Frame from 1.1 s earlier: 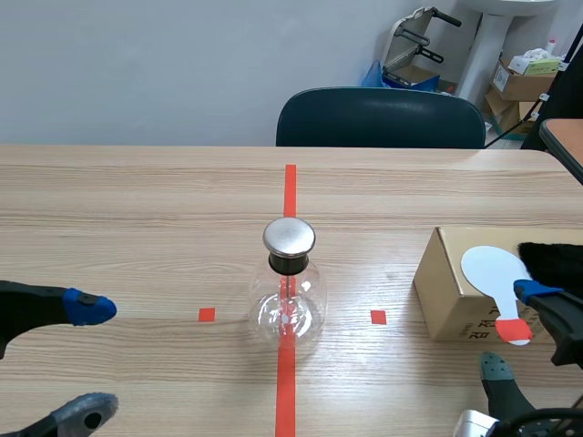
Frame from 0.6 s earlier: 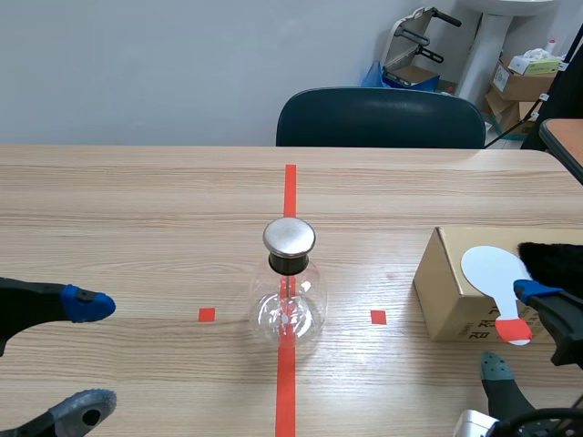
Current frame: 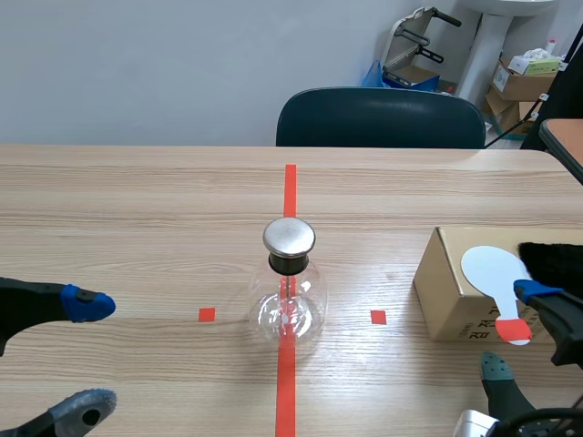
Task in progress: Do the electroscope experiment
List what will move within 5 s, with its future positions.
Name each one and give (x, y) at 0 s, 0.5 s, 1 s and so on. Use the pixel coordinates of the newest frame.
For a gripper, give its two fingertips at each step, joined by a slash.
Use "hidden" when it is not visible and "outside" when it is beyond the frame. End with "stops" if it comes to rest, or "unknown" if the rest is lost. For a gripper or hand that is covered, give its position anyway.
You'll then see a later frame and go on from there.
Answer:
robot's left gripper: (108, 311)/(108, 384) (108, 311)/(108, 384) (109, 312)/(109, 384) (109, 312)/(113, 383) (108, 222)/(129, 254) (15, 179)/(54, 204) outside outside stops
robot's right gripper: (488, 360)/(523, 296) (488, 360)/(523, 296) (488, 360)/(523, 296) (488, 360)/(523, 296) (495, 401)/(543, 335) (516, 435)/outside (447, 211)/(557, 152) (384, 215)/(481, 159) (371, 219)/(466, 160) (371, 219)/(466, 160) (370, 214)/(467, 155)

